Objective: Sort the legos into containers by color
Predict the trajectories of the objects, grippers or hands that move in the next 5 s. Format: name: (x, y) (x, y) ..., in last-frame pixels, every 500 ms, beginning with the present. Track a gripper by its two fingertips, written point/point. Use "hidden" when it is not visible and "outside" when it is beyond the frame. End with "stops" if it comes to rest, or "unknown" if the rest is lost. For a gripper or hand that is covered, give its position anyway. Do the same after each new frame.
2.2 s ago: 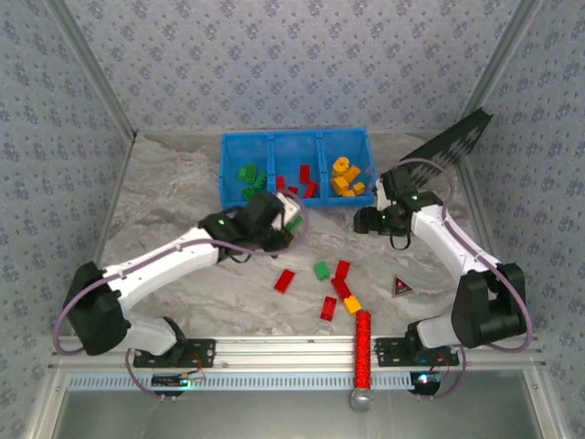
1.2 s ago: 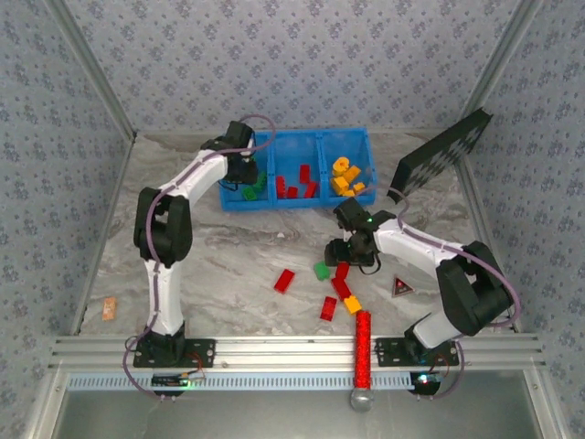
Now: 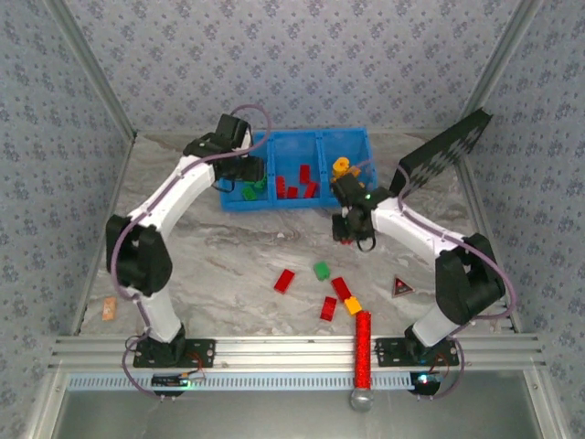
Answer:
red lego brick: (346, 236) hidden hidden hidden (304, 190) hidden hidden hidden (304, 188) stops
robot's left gripper: (241, 172)/(258, 172) (229, 216)/(247, 216) (248, 254)/(266, 256) (264, 269)/(282, 274) (273, 281)/(290, 287) (282, 283)/(288, 286) (297, 237)/(304, 239) (294, 164)/(301, 165) (295, 169)/(302, 169) (302, 182)/(314, 183) (300, 186)/(314, 187)
robot's right gripper: (340, 236)/(351, 235) (309, 168)/(318, 165) (296, 181)/(305, 177) (292, 186)/(304, 180) (300, 179)/(318, 172) (336, 223)/(362, 213) (348, 268)/(377, 260) (338, 288)/(366, 280) (342, 304)/(369, 297) (346, 307)/(367, 303) (350, 301)/(360, 299)

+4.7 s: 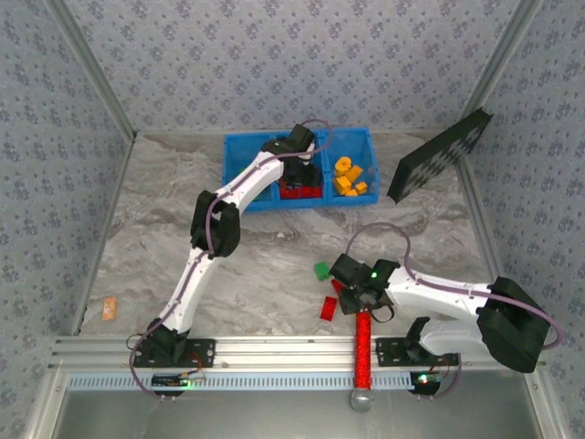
robot's left gripper: (301, 183)/(315, 184) (298, 185)/(313, 186) (293, 163)/(311, 166) (279, 222)/(300, 224) (288, 255)/(312, 251) (296, 268)/(320, 260) (303, 277)/(326, 270) (307, 278)/(314, 275) (284, 262)/(293, 258) (247, 198)/(256, 194) (244, 182)/(252, 178)
robot's right gripper: (348, 305)/(364, 301) (350, 291)/(360, 289) (355, 219)/(364, 218) (348, 174)/(357, 173) (343, 173)/(353, 171) (343, 173)/(361, 171) (346, 157)/(366, 155) (359, 176)/(382, 175) (356, 239)/(379, 237) (328, 267)/(350, 259) (326, 278)/(348, 268)

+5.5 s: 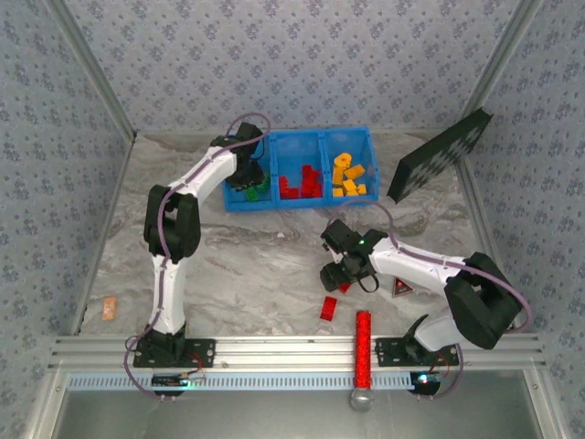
red lego brick: (338, 282) (339, 282) (338, 274) hidden hidden hidden hidden hidden (310, 173) stops
robot's left gripper: (245, 187)/(253, 184) (241, 187)/(255, 182) (231, 162)/(251, 157) (201, 175)/(231, 171) (190, 214)/(220, 211) (204, 235)/(233, 233) (244, 257)/(273, 260) (290, 279)/(318, 289) (315, 299)/(339, 311) (322, 306)/(342, 318) (323, 309)/(333, 316)
robot's right gripper: (330, 282)/(350, 274) (332, 287)/(350, 279) (335, 280)/(346, 275) (328, 201)/(338, 198) (301, 172)/(309, 168) (298, 182)/(306, 178) (296, 184)/(308, 178) (294, 172)/(309, 164) (323, 170)/(344, 161) (348, 176)/(371, 171) (353, 180)/(378, 175)

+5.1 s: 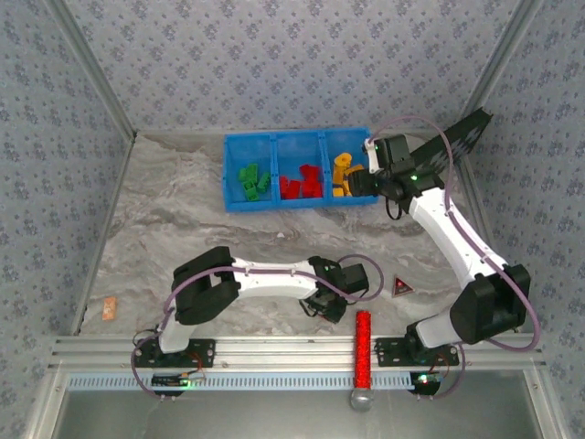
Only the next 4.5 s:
red lego brick: (328, 310) (319, 294) hidden hidden hidden hidden (292, 174) stops
robot's left gripper: (323, 309)/(333, 315) (313, 292)/(322, 296) (291, 176)/(301, 177) (293, 170)/(301, 171) (298, 177)/(307, 177) (296, 175)/(309, 176) (251, 155)/(275, 161) (163, 218)/(195, 217) (164, 220)/(195, 216) (162, 213)/(193, 209)
robot's right gripper: (355, 181)/(380, 177) (359, 190)/(383, 187) (349, 216)/(379, 212) (354, 237)/(384, 235) (369, 248)/(401, 251) (374, 242)/(407, 245) (384, 215)/(419, 218) (393, 222)/(427, 226) (395, 213)/(429, 217) (390, 212)/(423, 213)

